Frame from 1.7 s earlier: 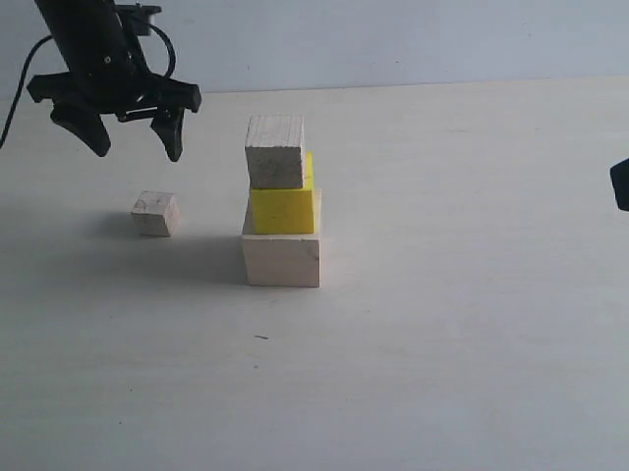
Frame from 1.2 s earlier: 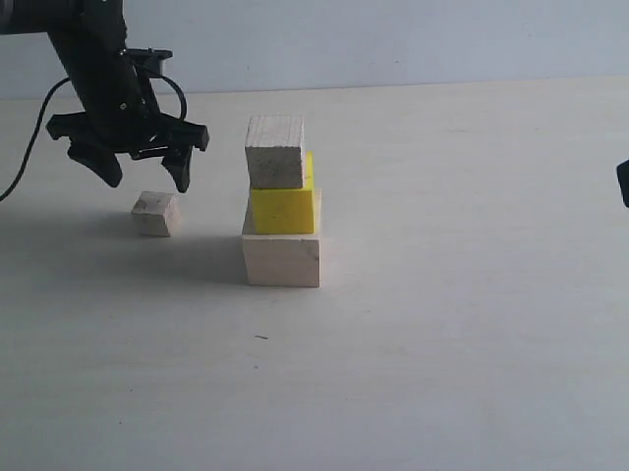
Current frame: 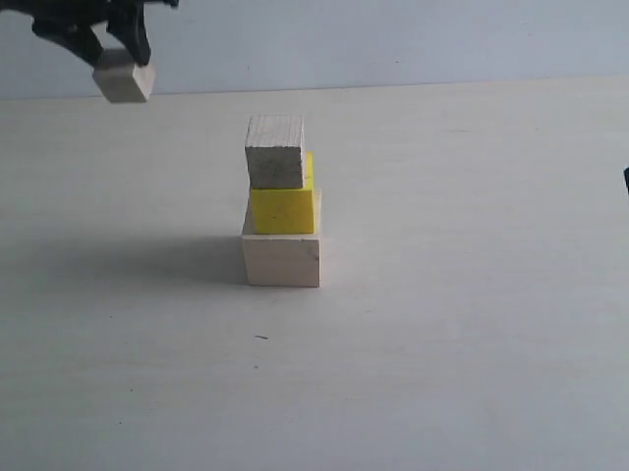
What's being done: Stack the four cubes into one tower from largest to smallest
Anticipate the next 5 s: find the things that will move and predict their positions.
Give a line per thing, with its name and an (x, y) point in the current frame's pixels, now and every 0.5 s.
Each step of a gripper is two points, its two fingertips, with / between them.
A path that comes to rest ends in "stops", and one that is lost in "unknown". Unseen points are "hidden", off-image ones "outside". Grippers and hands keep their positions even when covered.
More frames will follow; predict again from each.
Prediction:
small wooden cube: (124, 77) (187, 56) (251, 36) (287, 18) (254, 0) hidden hidden (271, 10) (282, 45) (303, 20) (297, 20)
robot's left gripper: (104, 67)/(150, 65) outside outside outside/(318, 10) outside outside outside outside (254, 15)/(298, 26) (288, 3)/outside (277, 0)/outside
robot's right gripper: (625, 193)/(626, 193) outside outside outside outside outside outside outside outside outside outside

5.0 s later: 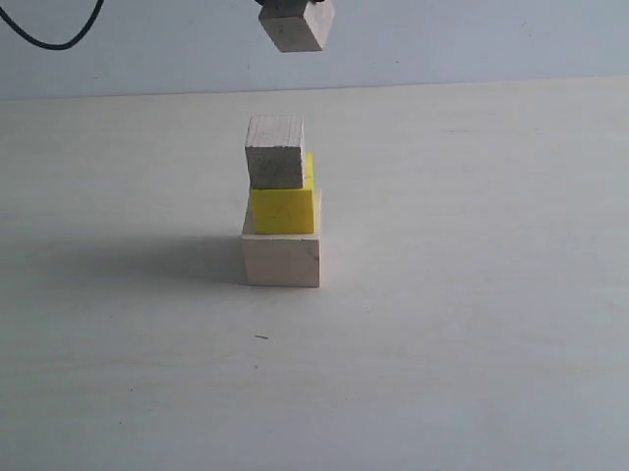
small wooden cube: (297, 20) (327, 5) hidden hidden hidden hidden hidden (246, 20) (273, 68) (283, 93) (275, 89)
robot's left gripper: outside outside outside outside outside outside outside outside/(277, 19) (276, 68)/(292, 106) (292, 58)/(297, 104) (274, 52)/(276, 100)

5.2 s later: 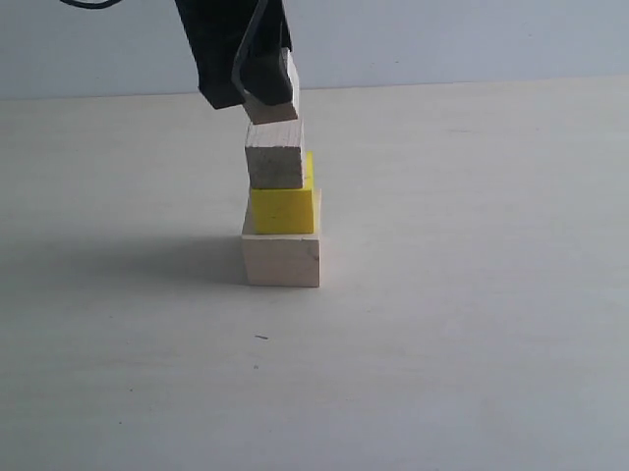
small wooden cube: (272, 88) (269, 100) (267, 107) (267, 107) (267, 107) (266, 107) (266, 108) (263, 115) stops
robot's left gripper: (284, 54)/(284, 102) (283, 64)/(282, 112) (281, 79)/(279, 125) (280, 78)/(277, 124) (280, 78)/(277, 124) (280, 78)/(278, 124) (281, 78)/(278, 124) (279, 85)/(275, 142) (266, 50)/(267, 111) outside (111, 28)/(112, 28)
robot's right gripper: outside outside outside outside outside outside outside outside outside (594, 203)/(595, 202) (467, 137)/(467, 137)

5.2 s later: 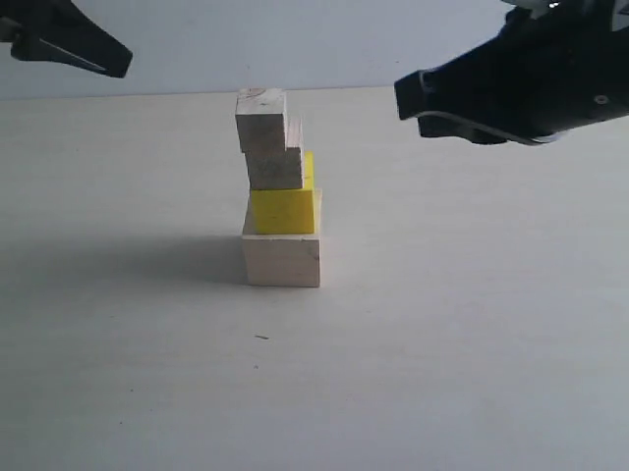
small wooden cube: (261, 120) (261, 120) (261, 120) (261, 120) (261, 120) (261, 120) (261, 120) (261, 120) (262, 119) (263, 110) (267, 103)
robot's left gripper: (135, 66)/(135, 66) (191, 72)/(191, 72) (203, 94)/(204, 94) (209, 101)/(209, 100) (218, 112)/(218, 111) (225, 123)/(225, 123) (230, 116)/(230, 116) (236, 121)/(236, 121) (245, 123)/(245, 123) (244, 103)/(244, 103) (253, 105)/(254, 105)
robot's right gripper: (417, 123)/(417, 123) (408, 101)/(408, 101) (367, 87)/(368, 87) (310, 103)/(310, 103) (303, 106)/(303, 107) (300, 117)/(300, 117) (292, 127)/(292, 127) (284, 125)/(284, 125) (284, 125)/(284, 125) (279, 105)/(279, 105) (288, 113)/(288, 113)

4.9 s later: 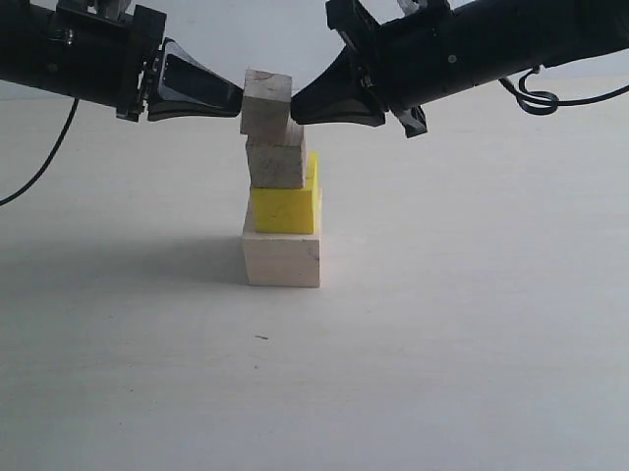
robot's left gripper: (249, 105)/(249, 105) (254, 104)/(254, 104) (252, 113)/(252, 113) (252, 113)/(252, 113) (252, 113)/(253, 112) (251, 116)/(251, 116) (250, 114)/(250, 114) (222, 104)/(223, 104) (246, 152)/(246, 152) (248, 153)/(248, 153) (246, 176)/(247, 176)
robot's right gripper: (285, 112)/(285, 112) (289, 110)/(289, 110) (288, 107)/(288, 108) (291, 111)/(291, 111) (292, 112)/(292, 113) (293, 112)/(293, 112) (294, 111)/(294, 111) (310, 102)/(310, 102) (339, 124)/(339, 125) (336, 174)/(336, 174) (321, 180)/(321, 180)

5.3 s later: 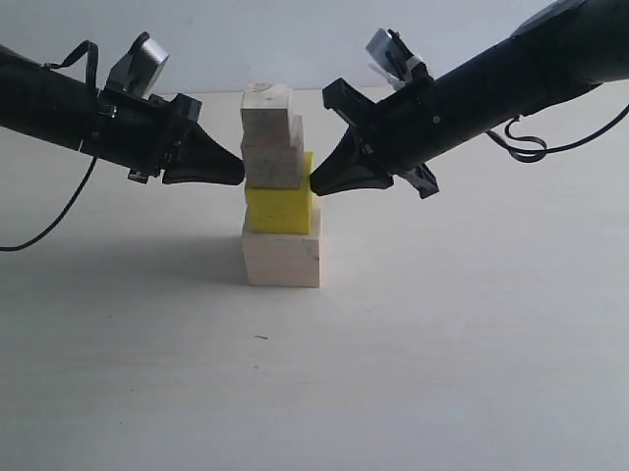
robot's left gripper: (247, 176)/(247, 176) (245, 176)/(246, 176) (248, 186)/(248, 186) (250, 187)/(250, 187) (250, 187)/(250, 187) (246, 185)/(246, 185) (219, 202)/(220, 201) (225, 264)/(225, 264) (121, 101)/(121, 101) outside outside
robot's right gripper: (310, 188)/(310, 188) (314, 186)/(315, 187) (315, 185)/(315, 186) (316, 185)/(316, 185) (312, 177)/(312, 177) (317, 176)/(318, 176) (361, 205)/(361, 205) (356, 262)/(357, 262) (471, 52)/(472, 52) outside outside

